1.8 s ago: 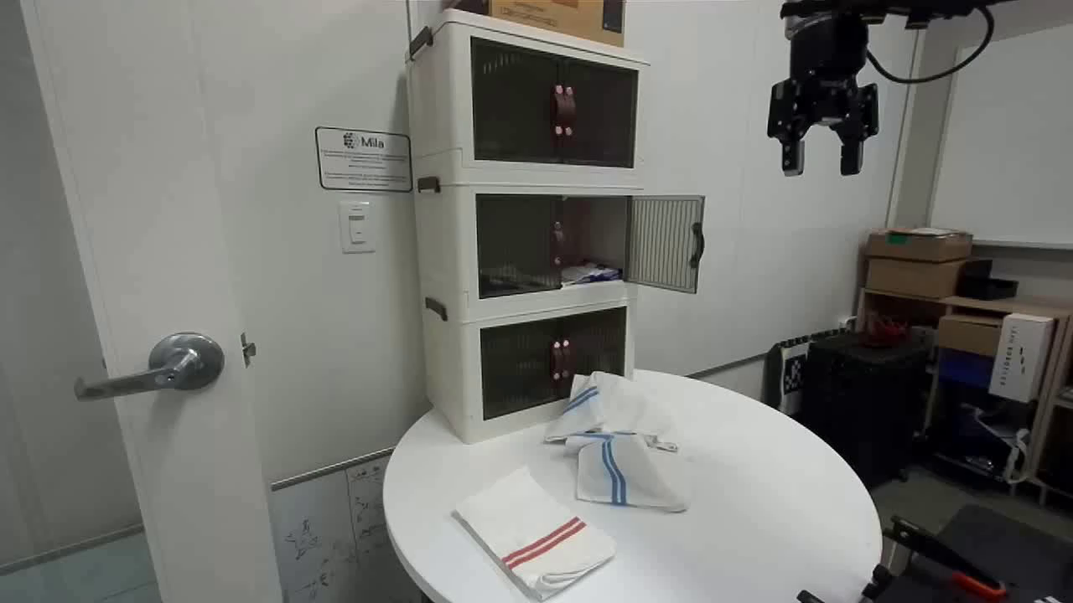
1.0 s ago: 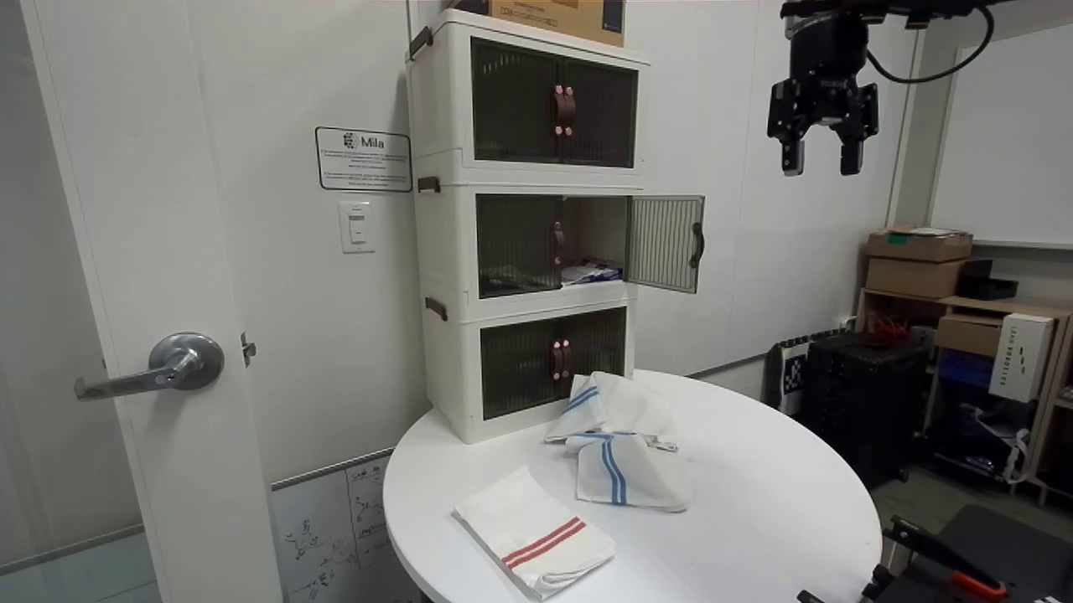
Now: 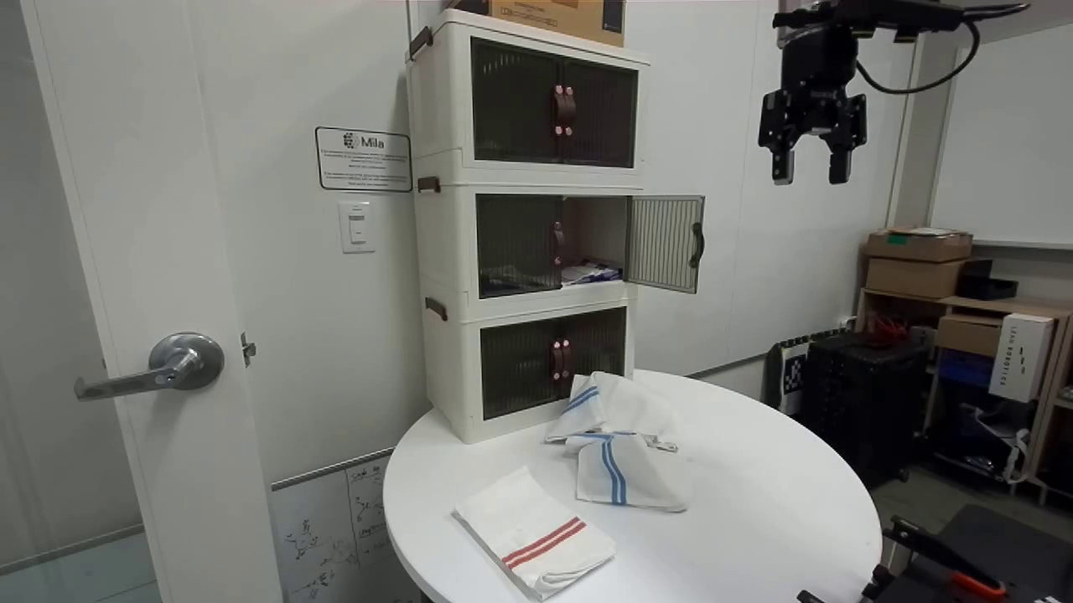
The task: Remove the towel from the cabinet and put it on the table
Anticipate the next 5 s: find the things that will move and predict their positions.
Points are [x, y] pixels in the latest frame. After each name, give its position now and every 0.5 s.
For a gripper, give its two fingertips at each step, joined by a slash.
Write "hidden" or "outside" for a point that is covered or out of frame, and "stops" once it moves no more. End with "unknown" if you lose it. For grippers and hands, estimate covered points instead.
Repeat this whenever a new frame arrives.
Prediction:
gripper: [837, 184]/[786, 187] [786, 197]/[741, 202] [737, 208]/[696, 212] [702, 209]/[662, 212] [689, 223]/[651, 227] [688, 222]/[650, 225] [644, 233]/[609, 237] [628, 250]/[596, 257] [624, 253]/[593, 261] [613, 259]/[584, 268] [607, 261]/[578, 270]

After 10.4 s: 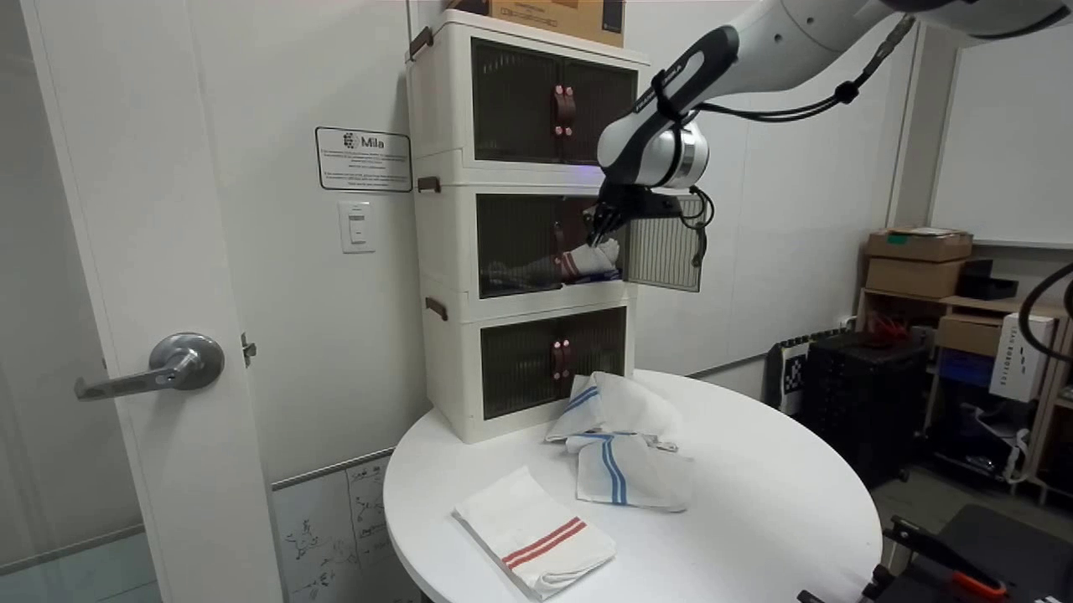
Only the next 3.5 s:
white towel with red stripes: [562, 266] [598, 245] [641, 235] [668, 291] [634, 338] [614, 376] [614, 405] [617, 422]
gripper: [593, 245]/[590, 245] [618, 182]/[616, 182] [663, 133]/[660, 132] [670, 134]/[668, 133] [619, 186]/[616, 185] [614, 255]/[611, 255] [631, 284]/[615, 281] [645, 261]/[612, 257]

